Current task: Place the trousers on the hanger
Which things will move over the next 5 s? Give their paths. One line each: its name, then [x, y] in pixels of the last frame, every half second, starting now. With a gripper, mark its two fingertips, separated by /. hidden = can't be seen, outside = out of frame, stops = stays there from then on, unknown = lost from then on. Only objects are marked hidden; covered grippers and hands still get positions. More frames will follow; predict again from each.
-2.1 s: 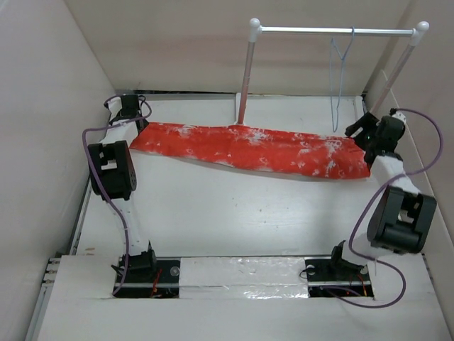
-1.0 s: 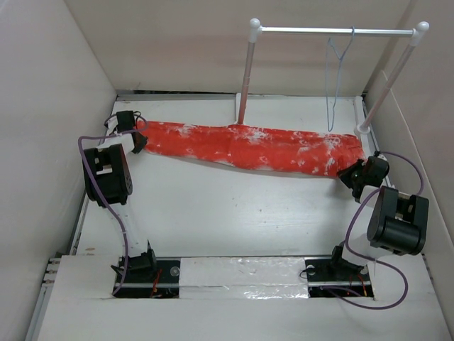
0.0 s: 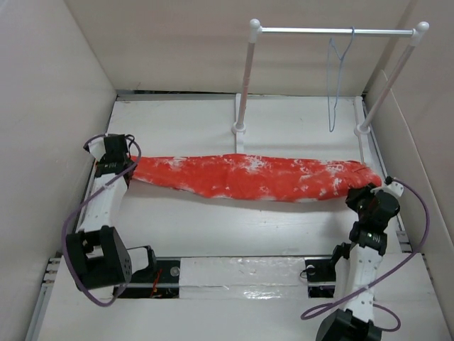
red and white trousers: [255, 178] [251, 181] [247, 178] [240, 176] [244, 177] [265, 174] [244, 181] [225, 182] [207, 188] [203, 189] [203, 189]
robot's left gripper: [121, 173]/[127, 167] [140, 154]/[145, 150] [210, 172]/[211, 171] [213, 187]/[215, 186] [223, 199]/[225, 198] [276, 205]/[278, 206] [239, 183]/[252, 181] [169, 156]/[179, 151] [139, 160]/[146, 154] [171, 167]/[180, 162] [222, 194]/[233, 193]
robot's right gripper: [351, 189]/[352, 189] [355, 195]/[370, 212] [356, 190]/[356, 190] [324, 161]/[325, 161] [333, 159]/[334, 159] [332, 130]/[333, 130] [258, 130]/[258, 129] [210, 131]/[211, 130] [149, 192]/[156, 185] [201, 179]/[201, 179] [252, 203]/[252, 203]

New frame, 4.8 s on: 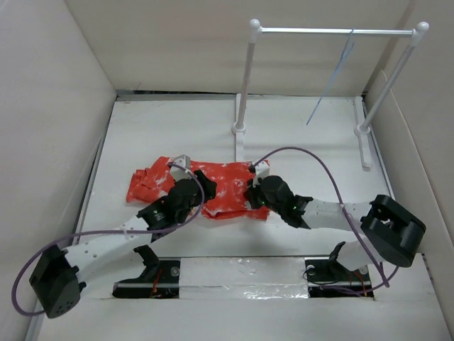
light blue wire hanger: [335, 75] [337, 75] [336, 75] [339, 74] [342, 67] [343, 69] [342, 76] [343, 72] stops
robot's left gripper: [205, 185]/[215, 183] [226, 196]/[236, 195] [228, 201]/[237, 200] [227, 202]/[235, 201] [236, 174]/[238, 174] [241, 172]/[243, 172] [240, 171]/[243, 172] [240, 171]/[244, 172] [241, 172]/[244, 172] stops
robot's right gripper: [243, 192]/[243, 192] [255, 198]/[255, 198] [246, 176]/[246, 176] [259, 165]/[259, 165] [262, 137]/[263, 136] [326, 99]/[351, 99] [336, 87]/[356, 89] [342, 91]/[354, 92] [346, 88]/[362, 88] [361, 83]/[380, 83] [344, 88]/[360, 87]

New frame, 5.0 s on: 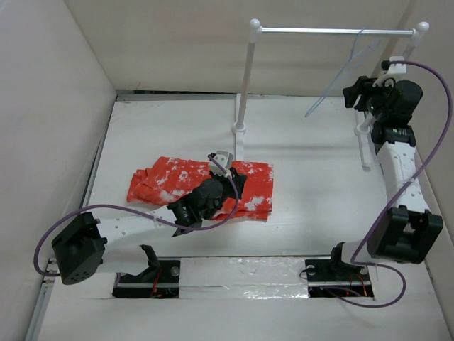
light blue wire hanger: [344, 70] [340, 75] [346, 76] [354, 72] [344, 93] [320, 138] [310, 156] [306, 155] [302, 156] [289, 178] [276, 193]
robot's left gripper: [243, 174]/[247, 175] [243, 174]/[247, 175] [243, 174]/[247, 175] [243, 174]/[247, 175] [248, 172]/[259, 175] [281, 149]/[294, 153] [297, 140]/[310, 142] [300, 136]/[311, 139] [303, 131]/[305, 132] [281, 158]/[283, 158] [267, 171]/[270, 171]
robot's right gripper: [343, 89]/[359, 88] [329, 78]/[353, 78] [335, 90]/[348, 91] [345, 94]/[345, 94] [347, 104]/[347, 104] [313, 158]/[313, 158] [307, 166]/[307, 166] [304, 168]/[304, 168] [300, 169]/[301, 169] [301, 173]/[304, 173] [274, 192]/[280, 190]

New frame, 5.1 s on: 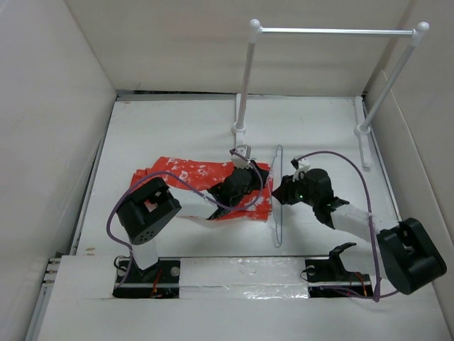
red and white trousers: [203, 189] [203, 189] [222, 187] [242, 187] [249, 187] [249, 187] [254, 189] [259, 188] [260, 180] [251, 172] [271, 144]
light blue wire hanger: [275, 193] [269, 194] [257, 193] [246, 195] [243, 195] [245, 194] [251, 192] [256, 188] [258, 182] [263, 170] [289, 139]
robot's left gripper: [266, 171]/[268, 171] [258, 174]/[260, 174] [247, 173]/[249, 173] [234, 174]/[236, 174] [239, 172]/[241, 172] [243, 171]/[246, 172] [250, 161]/[253, 162] [254, 161]/[256, 162] [257, 154]/[263, 157] [243, 125]/[262, 133] [222, 136]/[239, 139]
robot's right gripper: [271, 193]/[277, 191] [262, 190]/[263, 190] [279, 183]/[279, 183] [312, 182]/[312, 182] [310, 188]/[310, 188] [309, 189]/[309, 189] [277, 173]/[292, 164] [248, 189]/[251, 187] [250, 182]/[250, 182] [257, 168]/[257, 168] [284, 138]/[284, 138]

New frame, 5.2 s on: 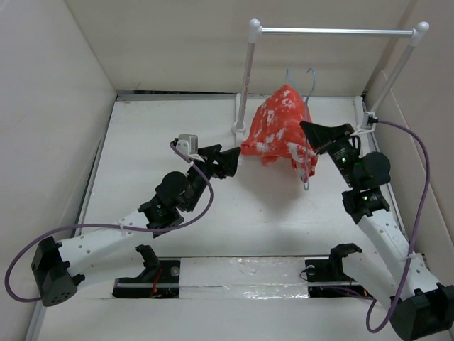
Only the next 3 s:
red and white trousers: [282, 131] [327, 110] [331, 100] [336, 104] [334, 107] stops
light blue wire hanger: [302, 125] [338, 94] [352, 82] [355, 85] [350, 87] stops
robot's left gripper: [220, 144]/[238, 147] [218, 158]/[236, 161] [220, 159]/[238, 163] [220, 160]/[238, 164] [220, 161]/[239, 165] [221, 162]/[240, 165] [212, 167]/[230, 168]
robot's right gripper: [302, 120]/[302, 120] [336, 85]/[336, 85] [353, 72]/[353, 72] [354, 72]/[354, 72] [358, 77]/[369, 85] [315, 133]/[331, 121] [291, 185]/[306, 172]

